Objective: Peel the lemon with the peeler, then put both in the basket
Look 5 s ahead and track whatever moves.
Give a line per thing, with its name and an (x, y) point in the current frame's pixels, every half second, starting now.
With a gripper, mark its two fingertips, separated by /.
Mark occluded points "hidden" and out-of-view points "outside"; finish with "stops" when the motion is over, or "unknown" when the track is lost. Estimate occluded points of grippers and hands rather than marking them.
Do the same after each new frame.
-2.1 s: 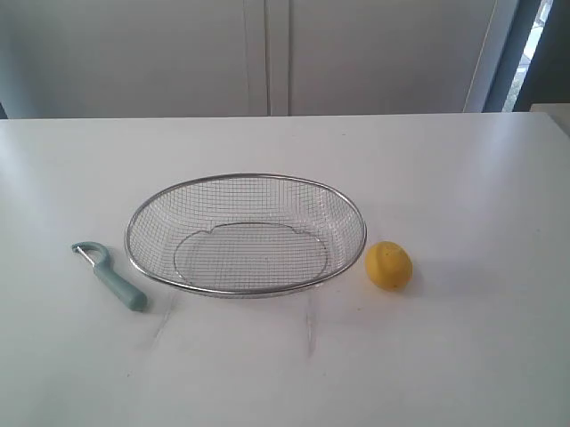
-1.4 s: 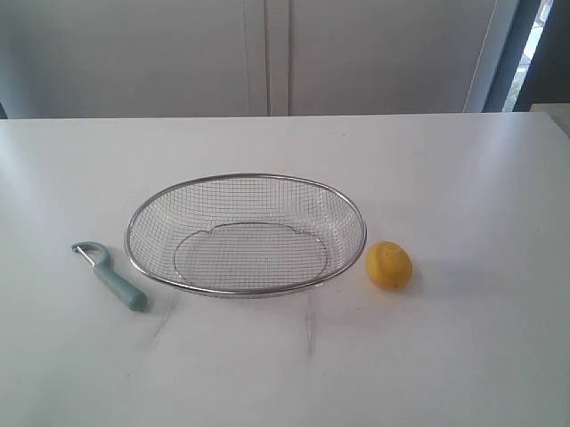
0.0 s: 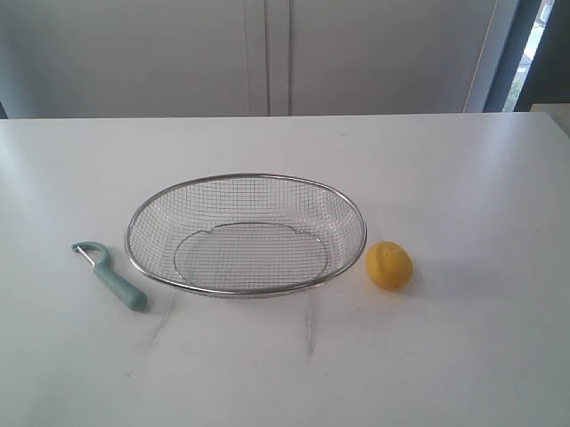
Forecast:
oval wire mesh basket: (245, 235) (245, 235) (245, 235) (245, 235) (245, 235) (245, 235) (245, 235) (251, 233) (259, 229) stops
robot's right gripper: outside (414, 240)/(414, 240) (220, 210)/(221, 210) (118, 233)/(118, 233) (63, 281)/(90, 230) (73, 317)/(97, 265) (85, 303)/(111, 255) (84, 296)/(113, 249) (93, 308)/(123, 262) (90, 307)/(121, 263) (92, 299)/(128, 256)

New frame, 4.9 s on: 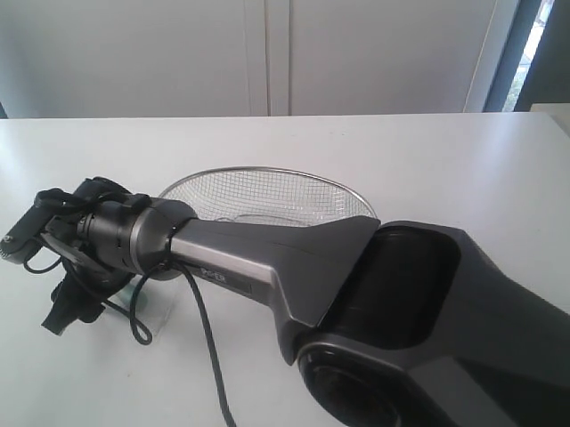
teal peeler: (110, 276) (110, 276) (106, 271) (165, 150) (254, 135) (389, 232) (474, 281) (488, 288) (493, 281) stops
robot's right gripper: (89, 300)/(125, 256) (98, 295)/(124, 267) (97, 288)/(114, 273) (150, 153)/(169, 139) (237, 141)/(258, 127) (401, 249)/(423, 231) (478, 333)/(501, 318) (482, 308)/(507, 294) (485, 302)/(510, 287) stops

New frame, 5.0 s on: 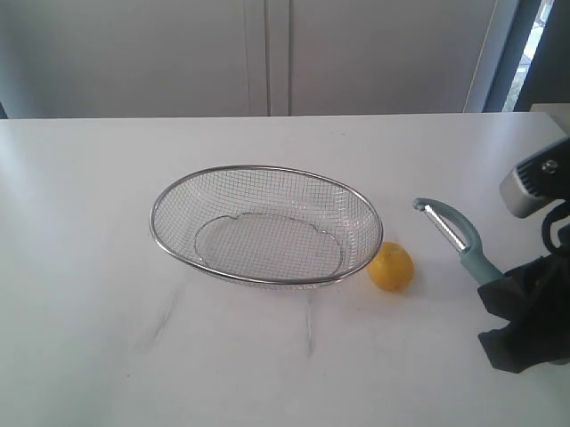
teal peeler: (493, 281) (493, 281) (493, 281) (488, 274) (483, 265) (478, 255) (476, 254) (476, 254) (474, 254) hidden hidden
oval wire mesh basket: (265, 226) (265, 226) (265, 226) (265, 226) (265, 226) (265, 226) (264, 225) (254, 223) (238, 222) stops
robot's left gripper: outside outside (83, 160)/(86, 160) (22, 163)/(26, 164) (178, 131)/(180, 131) (225, 182)/(227, 183) (193, 202)/(195, 203) (174, 196)/(177, 197) (164, 195)/(167, 195) (236, 136)/(238, 137) (333, 117)/(335, 120)
robot's right gripper: (485, 302)/(510, 287) (485, 302)/(510, 287) (485, 302)/(510, 287) (476, 282)/(500, 268) (472, 277)/(497, 263) (469, 272)/(494, 259) (468, 272)/(493, 258) (467, 272)/(492, 259) (465, 273)/(490, 261) (508, 263)/(537, 252) outside

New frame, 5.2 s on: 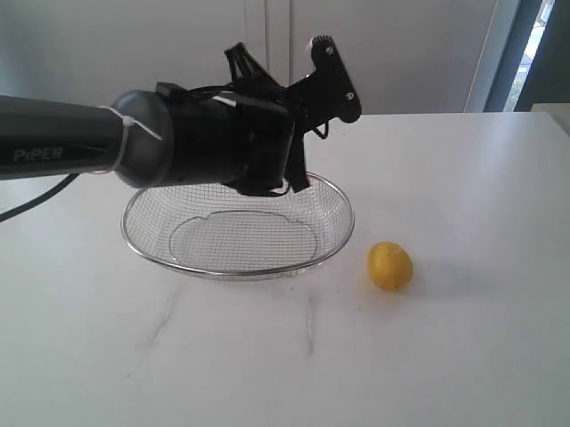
teal peeler: hidden hidden hidden hidden hidden hidden hidden hidden hidden (498, 216) (381, 265)
yellow lemon: (389, 266) (389, 266) (389, 266) (389, 266) (389, 266) (390, 265) (393, 252) (358, 224) (241, 215) (174, 238) (164, 227)
robot's left gripper: (279, 109)/(281, 112) (412, 250)/(413, 254) (429, 223)/(415, 307) (417, 231)/(406, 310) (409, 245)/(401, 298) (409, 246)/(401, 302) (406, 245)/(403, 299) (373, 194)/(390, 252) (241, 188)/(252, 247) (163, 224)/(179, 300) (165, 184)/(196, 250)
robot's right gripper: outside outside outside outside outside outside outside outside outside (482, 244)/(509, 235) (363, 260)/(384, 251)

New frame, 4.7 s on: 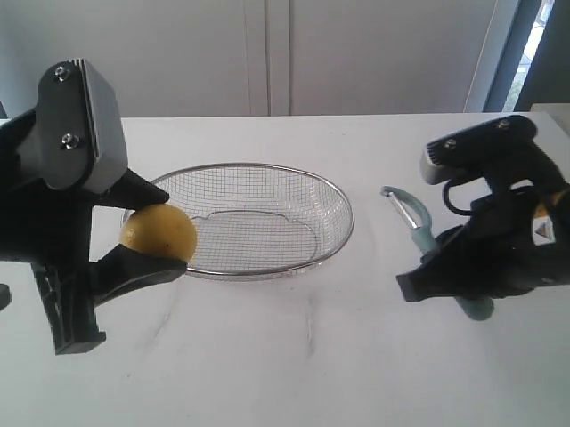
teal peeler: (436, 253) (332, 277) (313, 283) (293, 289) (273, 294) (283, 264) (322, 215) (365, 202) (333, 267) (289, 293) (268, 295)
yellow lemon: (159, 238) (169, 218) (182, 219) (195, 219) (208, 220) (208, 220) (208, 221) (208, 221) (208, 221) (208, 223) (210, 230)
robot's left gripper: (161, 200)/(185, 271) (168, 183)/(201, 247) (182, 172)/(223, 222) (197, 197)/(239, 238) (198, 198)/(240, 239) (198, 198)/(240, 239) (199, 198)/(240, 239) (199, 198)/(240, 239) (199, 198)/(240, 239) (199, 198)/(240, 239) (202, 210)/(242, 252)
robot's right gripper: (423, 268)/(446, 259) (324, 292)/(343, 283) (275, 292)/(294, 285) (265, 314)/(284, 308) (260, 313)/(278, 307) (276, 275)/(295, 267) (301, 235)/(320, 224) (358, 219)/(379, 210) (329, 279)/(349, 271) (278, 308)/(296, 302) (255, 310)/(273, 305)

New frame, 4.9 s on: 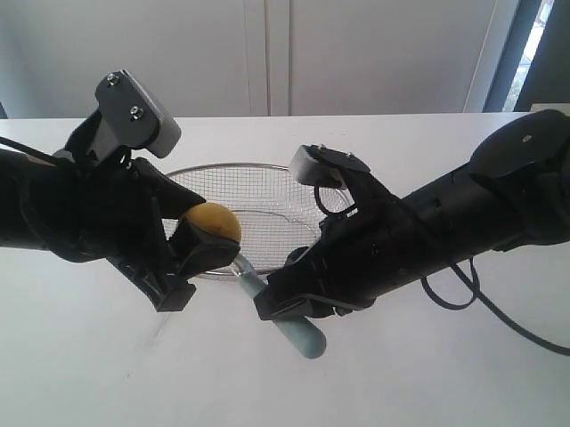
teal peeler: (269, 299) (262, 279) (264, 275) (349, 161) (308, 236) (273, 295) (266, 287) (269, 258) (281, 240) (303, 249) (324, 257)
robot's right gripper: (257, 314)/(275, 309) (251, 294)/(269, 289) (253, 291)/(271, 285) (338, 181)/(358, 176) (334, 267)/(354, 263) (260, 300)/(279, 294) (255, 299)/(275, 293) (256, 280)/(276, 274) (280, 221)/(301, 213) (337, 216)/(357, 209) (311, 271)/(330, 266)

